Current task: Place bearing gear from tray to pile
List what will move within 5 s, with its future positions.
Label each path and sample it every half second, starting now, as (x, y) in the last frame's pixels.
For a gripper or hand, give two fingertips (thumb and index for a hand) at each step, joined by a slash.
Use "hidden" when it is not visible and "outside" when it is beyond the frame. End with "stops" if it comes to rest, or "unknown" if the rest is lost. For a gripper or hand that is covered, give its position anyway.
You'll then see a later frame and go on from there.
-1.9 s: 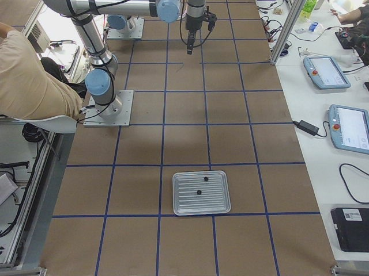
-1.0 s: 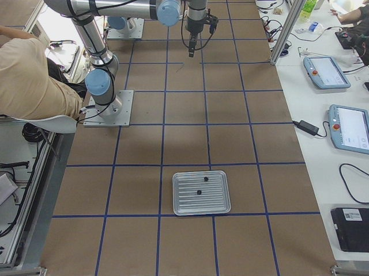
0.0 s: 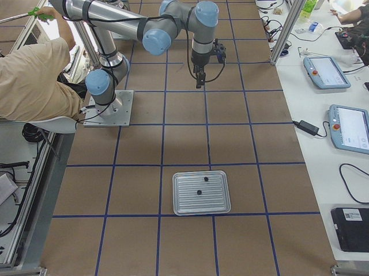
small black bearing gear: (206, 179) (206, 179) (206, 179) (206, 179) (206, 179) (206, 179) (206, 179) (206, 179) (206, 179) (210, 169) (217, 150)
green-handled reacher stick: (24, 16) (23, 15) (23, 14) (22, 14) (25, 16) (26, 18) (24, 20) (22, 22) (12, 27) (5, 30) (4, 29)
hand on the left: (38, 12)/(36, 16) (36, 11)/(33, 15) (33, 10)/(31, 14) (33, 9)/(30, 14) (37, 11)/(35, 15) (41, 12)/(39, 16) (38, 17)/(36, 21) (35, 22)/(32, 26) (17, 26)/(14, 30) (4, 27)/(1, 31) (3, 27)/(0, 31)
robot's right gripper: (196, 73)/(198, 87) (198, 105)/(205, 121) (205, 135)/(217, 151) (208, 157)/(221, 171) (206, 167)/(220, 180) (204, 173)/(217, 185) (203, 176)/(214, 186) (203, 177)/(212, 185) (205, 180)/(208, 183) (204, 179)/(207, 182) (213, 155)/(217, 158)

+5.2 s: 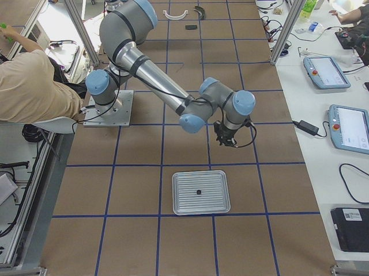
small black bearing gear: (220, 143) (225, 104) (222, 76) (212, 65) (201, 62) (191, 59) (189, 59) (188, 59) hidden hidden hidden
green-handled reacher stick: (4, 29) (14, 34) (23, 39) (36, 40) (50, 37) (63, 33) hidden hidden hidden hidden hidden
hand on the left: (2, 27)/(0, 30) (18, 32)/(16, 36) (36, 37)/(32, 41) (48, 43)/(45, 47) (55, 50)/(53, 54) (62, 56)/(61, 60) (64, 56)/(68, 57) (64, 54)/(72, 54) (62, 50)/(71, 49) (60, 47)/(69, 46) (59, 47)/(68, 45)
robot's left gripper: outside outside outside outside outside outside outside outside/(194, 7) (196, 22)/(197, 30) (194, 42)/(195, 50) (192, 52)/(192, 60)
robot's right gripper: (219, 139)/(222, 143) (226, 100)/(228, 104) (222, 71)/(223, 74) (210, 60)/(211, 63) (196, 58)/(197, 61) (191, 57)/(191, 60) (191, 55)/(191, 59) (199, 50)/(199, 60) (210, 64)/(211, 76) (212, 91)/(213, 105) (205, 120)/(209, 136)

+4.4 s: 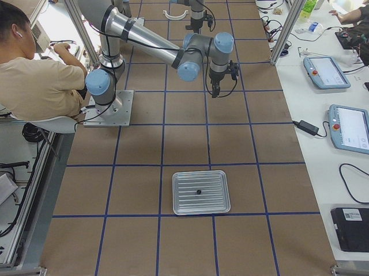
small black bearing gear: hidden hidden hidden (188, 59) (190, 57) (190, 46) (189, 29) (187, 22) (184, 19) (183, 19) (182, 22)
small black bearing gear: (199, 192) (199, 192) (199, 192) (199, 192) (199, 192) (199, 192) (199, 192) (199, 192) (199, 192) (201, 187) (205, 177)
robot's left gripper: (195, 37)/(196, 45) (193, 50)/(193, 59) (189, 54)/(189, 62) (189, 56)/(189, 61) (190, 56)/(190, 59) (194, 45)/(194, 47) (191, 28)/(190, 30) (186, 17)/(185, 19) (183, 16)/(183, 18) (183, 18)/(182, 20) (183, 19)/(183, 21)
robot's right gripper: (212, 82)/(214, 96) (207, 113)/(211, 128) (200, 141)/(205, 157) (198, 162)/(204, 178) (199, 177)/(205, 193) (199, 181)/(205, 196) (199, 184)/(203, 196) (197, 186)/(201, 196) (197, 188)/(200, 195) (196, 190)/(198, 195) (196, 180)/(198, 184)

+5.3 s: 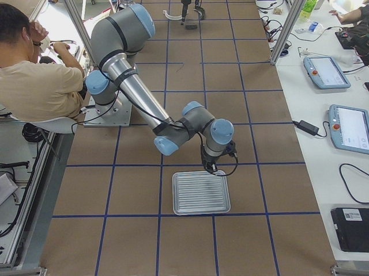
small black bearing gear: (208, 170) (208, 140) (208, 110) (206, 86) (200, 75) (194, 64) (189, 56) stops
robot's left gripper: (184, 16)/(183, 21) (188, 10)/(187, 16) (192, 2)/(192, 9) outside outside outside outside outside outside (197, 13)/(197, 21) (193, 35)/(193, 44)
robot's right gripper: (204, 163)/(206, 168) (213, 136)/(214, 140) (212, 106)/(213, 110) (205, 79)/(205, 82) (200, 61)/(199, 64) (193, 53)/(192, 56) (189, 53)/(189, 56) (192, 49)/(192, 56) (202, 49)/(201, 60) (204, 58)/(204, 70) (198, 52)/(198, 64)

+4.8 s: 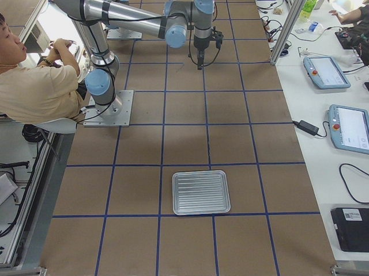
green-handled reacher stick: hidden hidden hidden hidden hidden (49, 58) (39, 52) (38, 55) (36, 57) hidden hidden
hand on the left: (63, 45)/(72, 43) (62, 43)/(71, 42) (60, 42)/(69, 41) (51, 44)/(59, 45) (42, 47)/(48, 48) (36, 50)/(42, 52) (36, 54)/(44, 53) outside outside outside outside
robot's left gripper: (196, 27)/(196, 35) (190, 43)/(191, 51) (188, 48)/(189, 56) (189, 50)/(189, 58) (189, 51)/(189, 58) (189, 55)/(189, 57) (195, 49)/(195, 51) (202, 35)/(202, 37) (200, 22)/(199, 24) (195, 16)/(195, 18) (190, 19)/(189, 20)
robot's right gripper: (200, 57)/(200, 69) (197, 47)/(197, 59) stops

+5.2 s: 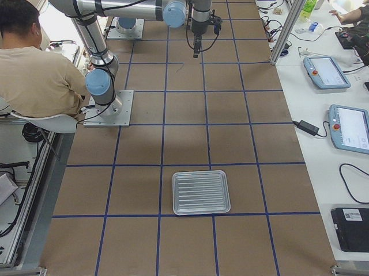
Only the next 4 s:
robot's left gripper: (189, 19)/(189, 21) (188, 19)/(188, 21) (188, 20)/(188, 22) (189, 18)/(188, 23) (191, 8)/(190, 14) outside outside outside outside

